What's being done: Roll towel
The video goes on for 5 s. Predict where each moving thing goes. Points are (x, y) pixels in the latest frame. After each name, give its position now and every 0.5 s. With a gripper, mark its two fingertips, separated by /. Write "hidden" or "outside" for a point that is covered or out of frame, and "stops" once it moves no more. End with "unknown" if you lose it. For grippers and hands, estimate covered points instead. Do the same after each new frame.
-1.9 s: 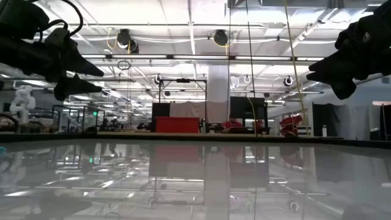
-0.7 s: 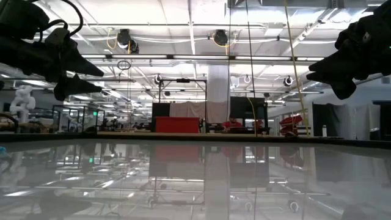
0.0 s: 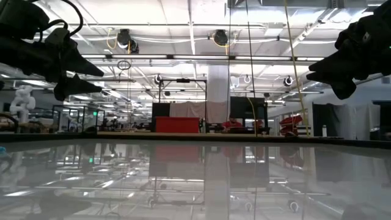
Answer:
robot's right gripper: (309, 70)/(306, 78) (309, 70)/(306, 78) (309, 70)/(306, 78) (309, 70)/(306, 78) (309, 70)/(306, 78) (307, 64)/(305, 73) (307, 64)/(305, 73) outside/(305, 4) outside/(248, 0) (172, 16)/(163, 36) (56, 60)/(57, 80)

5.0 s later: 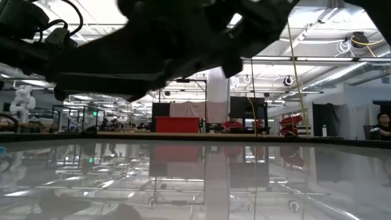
blue towel: (2, 150) (2, 147) (2, 144) (20, 136) (64, 122) (70, 126) (75, 130) (79, 133) stops
robot's left gripper: (102, 91)/(103, 76) (102, 91)/(103, 76) (102, 91)/(103, 76) (102, 91)/(103, 76) (107, 79)/(108, 62) (110, 66)/(110, 49) (111, 69)/(103, 48) (123, 54)/(106, 29) (48, 73)/outside outside outside
robot's right gripper: (56, 60)/(57, 80) outside outside (75, 130)/(75, 130) (183, 97)/(183, 97) (204, 101)/(204, 101) (215, 105)/(215, 105) (213, 107)/(213, 107) stops

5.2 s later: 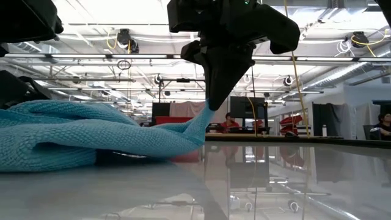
blue towel: (81, 136) (79, 134) (80, 135) (131, 89) (211, 66) (217, 68) (216, 67) (222, 84) (217, 113) (202, 144) (199, 152)
robot's left gripper: outside outside outside (68, 39)/(68, 39) outside outside outside outside (129, 67)/(127, 66) (95, 58)/(61, 41) (151, 81)/(145, 85)
robot's right gripper: (214, 108)/(214, 108) (216, 109)/(216, 109) (218, 109)/(218, 109) (228, 77)/(228, 77) outside outside outside (330, 24)/(330, 24) (389, 85)/(366, 93) (337, 65)/(313, 75) (251, 84)/(250, 86)

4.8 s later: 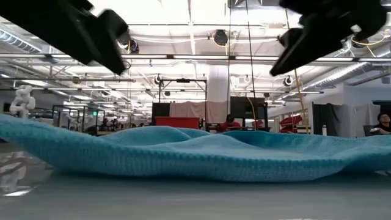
blue towel: (199, 152) (199, 152) (199, 152) (200, 152) (201, 153) (202, 153) (202, 153) (202, 154) (204, 154) (207, 154) (209, 155)
robot's left gripper: (129, 73)/(103, 65) (163, 101)/(161, 106) (164, 142)/(162, 149) (159, 144)/(157, 151) (156, 146)/(154, 153) (157, 143)/(156, 150) (163, 124)/(162, 130) (171, 140)/(170, 147) (178, 108)/(178, 115) (148, 68)/(130, 66) (72, 88)/(8, 88)
robot's right gripper: (276, 73)/(269, 76) (240, 110)/(241, 110) (230, 137)/(231, 137) (234, 133)/(234, 133) (261, 115)/(262, 115) (261, 112)/(261, 112) (278, 129)/(271, 130) (309, 150)/(300, 151) (312, 143)/(302, 143) outside/(362, 81) outside

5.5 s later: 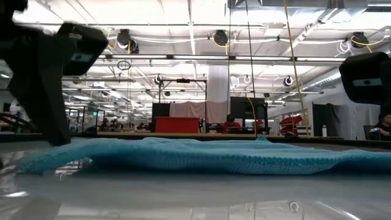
blue towel: (211, 156) (213, 158) (216, 158) (219, 158) (219, 156) (218, 153) (214, 152) (215, 136) (225, 106) (216, 126) (213, 137)
robot's left gripper: (60, 149)/outside (76, 157)/(17, 187) (76, 166)/(64, 173) (71, 169)/(70, 170) (70, 160)/(69, 161) (73, 150)/(72, 151) (72, 150)/(70, 151) (89, 97)/(88, 98) (159, 65)/(159, 66) (155, 97)/(155, 97) (159, 109)/(160, 111)
robot's right gripper: outside outside outside outside outside outside outside outside (294, 69)/(294, 69) (269, 95)/(269, 95) (261, 124)/(261, 123)

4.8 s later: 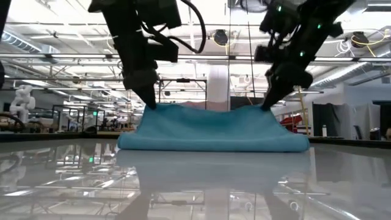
blue towel: (213, 131) (213, 142) (213, 143) (220, 144) (244, 145) (244, 145) (245, 146) (248, 146) (253, 146) stops
robot's left gripper: (155, 106)/(155, 107) (161, 109)/(164, 115) (171, 111)/(171, 112) (162, 142)/(159, 149) (177, 127)/(170, 138) (192, 113)/(187, 119) (223, 127)/(220, 135) (211, 151)/(205, 159) (215, 112)/(205, 116) (197, 118)/(174, 140) (188, 151)/(170, 175)
robot's right gripper: (263, 111)/(263, 111) (260, 133)/(260, 130) (258, 120)/(254, 119) (272, 147)/(265, 149) (282, 124)/(271, 132) (337, 116)/(313, 118) (341, 150)/(312, 144) (321, 157)/(319, 157) (339, 156)/(339, 156) (329, 150)/(329, 150) (326, 149)/(326, 149)

